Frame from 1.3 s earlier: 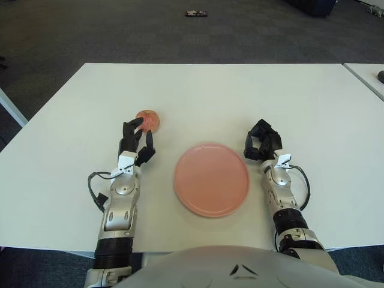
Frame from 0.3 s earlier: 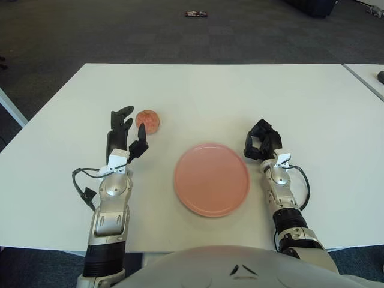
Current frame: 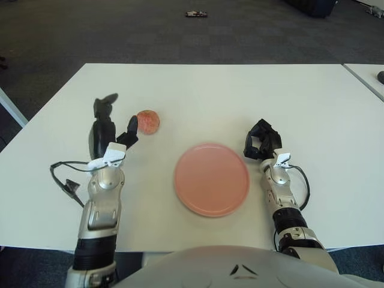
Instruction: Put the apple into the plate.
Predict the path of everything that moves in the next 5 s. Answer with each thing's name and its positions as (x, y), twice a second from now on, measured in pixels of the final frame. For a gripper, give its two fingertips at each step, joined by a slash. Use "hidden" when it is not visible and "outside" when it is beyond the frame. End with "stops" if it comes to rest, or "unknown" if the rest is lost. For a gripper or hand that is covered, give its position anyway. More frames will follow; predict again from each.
left gripper: (135, 116)/(118, 95) (146, 113)/(131, 90) (157, 110)/(144, 85) (167, 107)/(157, 80) (168, 115)/(161, 95) (161, 121)/(157, 103) (150, 123)/(146, 105) (143, 119)/(138, 103) (145, 113)/(139, 102) (149, 110)/(141, 102) (149, 115)/(144, 104)

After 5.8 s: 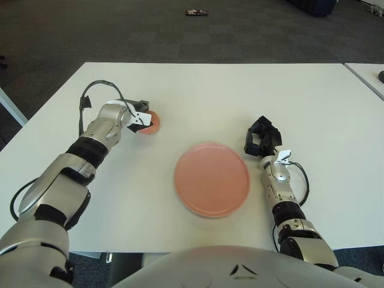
red apple: (148, 122) (149, 123) (149, 123) (149, 123) (152, 123) (155, 124) (154, 123) (153, 123) (152, 123) (146, 128) (145, 132)
left gripper: (152, 124)/(148, 110) (154, 125)/(150, 111) (153, 126)/(150, 111) (154, 127)/(151, 110) (159, 130)/(157, 108) (164, 135)/(166, 105) (163, 135)/(165, 105) (161, 136)/(165, 106) (160, 136)/(164, 106) (151, 140)/(158, 111) (157, 139)/(161, 113)

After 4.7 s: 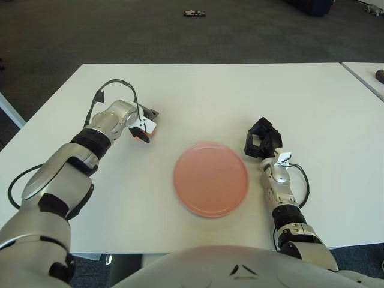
red apple: (144, 130) (146, 133) (140, 133) (139, 131) (139, 131) (140, 128) (142, 126) (144, 125) (146, 124) stops
left gripper: (149, 142)/(158, 114) (161, 136)/(163, 113) (158, 134)/(158, 113) (157, 133)/(157, 111) (157, 131)/(155, 110) (157, 130)/(155, 110) (158, 128)/(155, 110) (160, 123)/(157, 110) (163, 118)/(160, 109) (162, 115)/(159, 108) (162, 113)/(160, 106)

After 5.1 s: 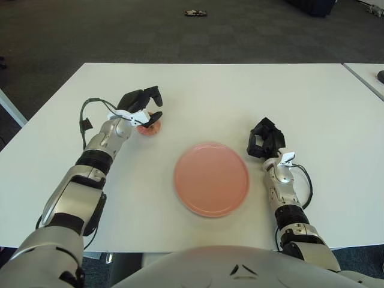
red apple: (148, 124) (145, 126) (140, 130) (135, 132) (137, 130) (143, 127) (153, 119) (159, 115) (159, 117) (159, 118) (153, 119)
left gripper: (162, 113)/(160, 106) (152, 118)/(150, 114) (141, 125)/(139, 121) (134, 126)/(131, 122) (135, 122)/(130, 118) (144, 118)/(138, 113) (143, 122)/(145, 102) (143, 124)/(149, 93) (144, 123)/(151, 89) (145, 122)/(153, 84) (149, 120)/(156, 78)

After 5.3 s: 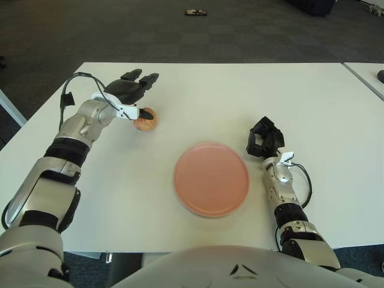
left gripper: (153, 118)/(158, 74) (157, 112)/(161, 68) (153, 118)/(160, 79) (145, 123)/(156, 87) (139, 124)/(151, 90) (144, 122)/(152, 89) (151, 123)/(155, 89) (155, 126)/(157, 91) (154, 127)/(157, 92) (153, 129)/(159, 93) (152, 131)/(159, 94)

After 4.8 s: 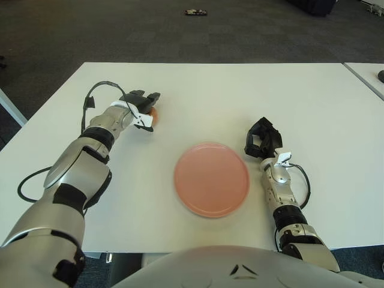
left gripper: (153, 131)/(160, 94) (151, 130)/(159, 94) (148, 132)/(158, 98) (146, 131)/(156, 99) (145, 131)/(156, 100) (145, 130)/(152, 99) (147, 131)/(155, 101) (143, 133)/(155, 102) (144, 132)/(157, 103) (145, 132)/(159, 103) (146, 131)/(160, 104)

